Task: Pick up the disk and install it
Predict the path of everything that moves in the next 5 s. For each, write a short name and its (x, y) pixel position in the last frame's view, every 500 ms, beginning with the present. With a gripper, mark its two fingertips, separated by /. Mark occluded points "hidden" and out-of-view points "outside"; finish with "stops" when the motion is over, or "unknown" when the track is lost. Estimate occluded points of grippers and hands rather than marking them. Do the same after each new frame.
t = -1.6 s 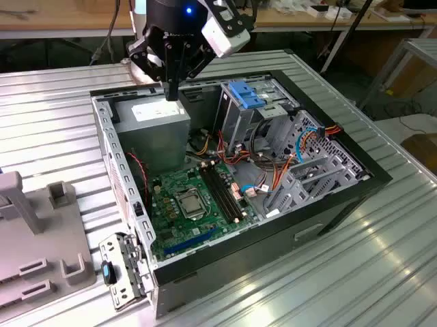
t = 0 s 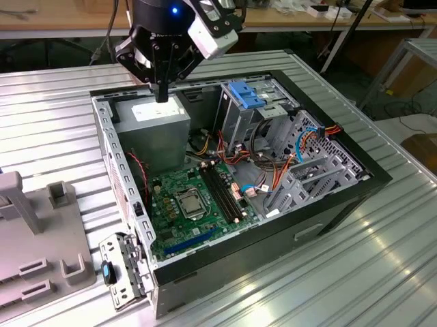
gripper: (165, 100)/(164, 100) (162, 100)/(162, 100) (157, 101)/(157, 101) (153, 102)/(153, 102) (150, 102)/(149, 103) (146, 103)/(145, 103) (141, 104)/(141, 104) (137, 105)/(137, 105) (133, 105)/(133, 105) (128, 106)/(128, 106) (123, 107)/(122, 107)

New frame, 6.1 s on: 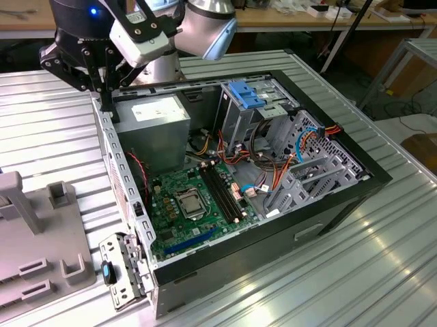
gripper: (110, 109)/(110, 109) (105, 110)/(105, 110) (100, 111)/(99, 111) (93, 112)/(92, 112) (86, 114)/(85, 114) (79, 115)/(79, 115) (70, 117)/(69, 117) (59, 118)/(59, 118) (53, 115)/(52, 115) (31, 116)/(31, 116) (7, 119)/(7, 119)

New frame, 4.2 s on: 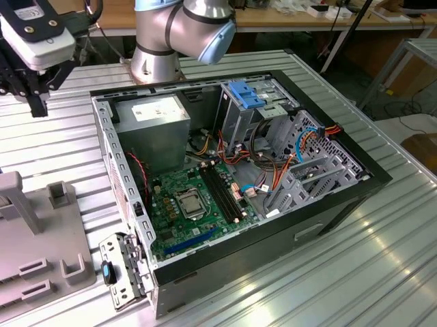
gripper: (48, 115)/(47, 115) (23, 117)/(22, 117) outside outside outside outside outside stops

